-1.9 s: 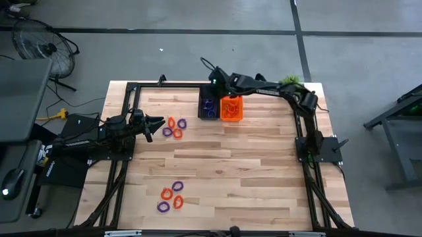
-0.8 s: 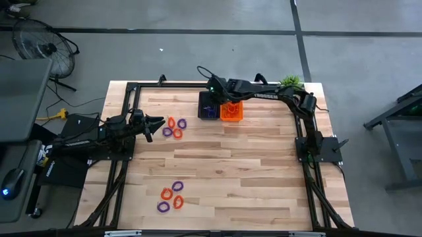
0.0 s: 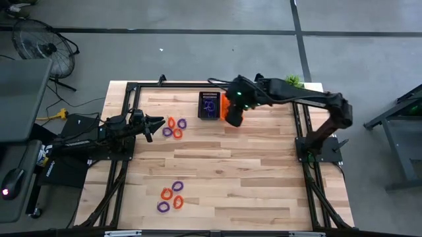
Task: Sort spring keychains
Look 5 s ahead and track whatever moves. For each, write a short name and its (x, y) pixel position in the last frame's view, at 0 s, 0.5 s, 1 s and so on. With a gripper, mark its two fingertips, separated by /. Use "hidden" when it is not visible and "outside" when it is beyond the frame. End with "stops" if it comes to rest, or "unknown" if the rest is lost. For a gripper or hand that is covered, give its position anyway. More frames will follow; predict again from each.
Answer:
robot's right gripper: (227, 109)/(229, 103) (233, 120)/(235, 115) (255, 122)/(257, 120) (269, 134)/(267, 129) (263, 138)/(262, 133) stops

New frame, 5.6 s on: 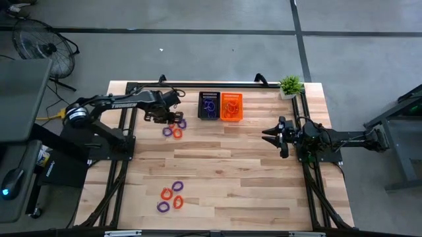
orange spring keychain: (171, 122) (171, 122) (171, 122) (172, 122) (173, 119) (182, 106) (200, 94) (219, 97) (231, 105) (232, 107) (232, 109)
robot's left gripper: (168, 122)/(172, 122) (168, 122)/(173, 122) (168, 124)/(173, 124) (169, 124)/(171, 124) (171, 122)/(171, 122) (179, 106)/(180, 106) (197, 91)/(198, 91) (217, 96)/(218, 96) (225, 101)/(226, 102) (224, 103)/(226, 104) (223, 102)/(228, 105)

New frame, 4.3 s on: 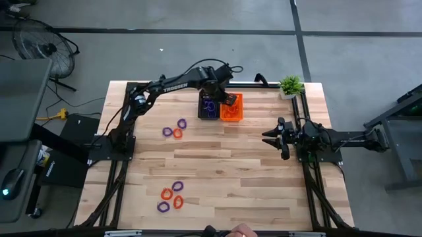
robot's left gripper: (224, 102)/(225, 103) (225, 102)/(229, 104) (210, 103)/(215, 107) (193, 102)/(199, 106) (181, 119)/(187, 122) (179, 132)/(183, 137) (177, 132)/(180, 137) (179, 133)/(180, 139) (179, 135)/(181, 141) (179, 137)/(179, 139) (182, 136)/(183, 136)

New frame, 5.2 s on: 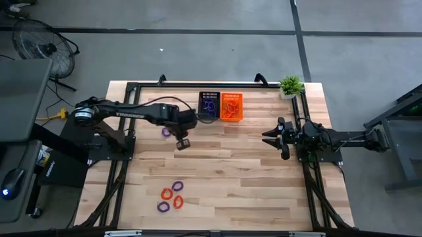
orange spring keychain: hidden (202, 118) (215, 114) (229, 109) stops
robot's left gripper: (187, 134)/(187, 134) (202, 119)/(202, 119) (217, 107)/(217, 107) (234, 105)/(234, 105) (234, 104)/(236, 107) (226, 106)/(229, 110) (205, 109)/(208, 113) (177, 123)/(181, 126) (164, 127)/(167, 131) stops

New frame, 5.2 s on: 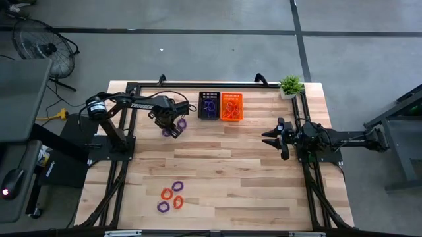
purple spring keychain: (167, 132) (167, 132) (171, 129) (184, 119) (201, 107) (205, 108) (208, 108) stops
robot's left gripper: (165, 128)/(169, 131) (165, 128)/(169, 131) (168, 130)/(168, 131) (183, 115)/(183, 116) (198, 102)/(198, 102) (208, 100)/(208, 101) (206, 99)/(209, 101) (195, 101)/(199, 104) (180, 113)/(184, 115) (176, 121)/(180, 123) (178, 119)/(182, 121)

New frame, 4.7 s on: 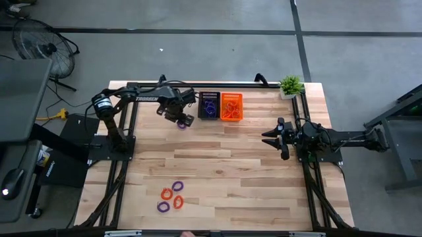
purple spring keychain: (182, 124) (182, 124) (183, 123) (186, 119) (190, 116) (201, 108) (208, 103) (209, 105) stops
robot's left gripper: (177, 121)/(181, 123) (178, 121)/(183, 123) (179, 124)/(182, 125) (180, 123)/(181, 123) (187, 112)/(188, 113) (199, 98)/(200, 98) (207, 98)/(208, 99) (207, 99)/(208, 100) (206, 99)/(209, 101) (202, 100)/(205, 103) (200, 109)/(203, 112)

